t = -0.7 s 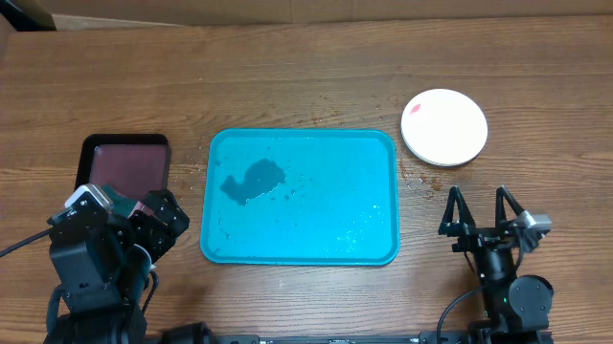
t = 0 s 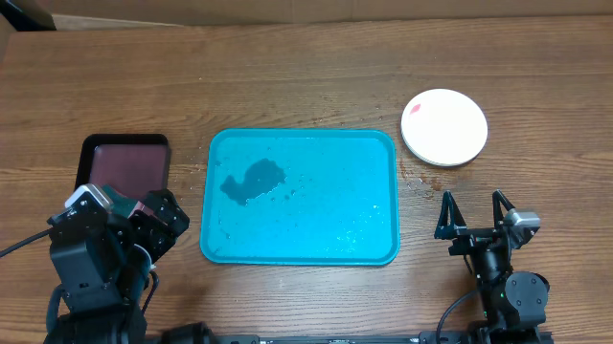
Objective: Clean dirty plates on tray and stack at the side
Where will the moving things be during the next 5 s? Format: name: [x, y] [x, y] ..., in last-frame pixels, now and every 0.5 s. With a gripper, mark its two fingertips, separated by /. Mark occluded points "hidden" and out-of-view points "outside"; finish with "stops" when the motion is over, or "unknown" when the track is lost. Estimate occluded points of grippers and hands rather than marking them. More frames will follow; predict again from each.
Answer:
robot's left gripper: [127, 232]/[166, 193] [127, 232]/[166, 193] [137, 230]/[179, 195] [175, 189]/[224, 184] [177, 192]/[230, 195] [170, 202]/[221, 201] stops

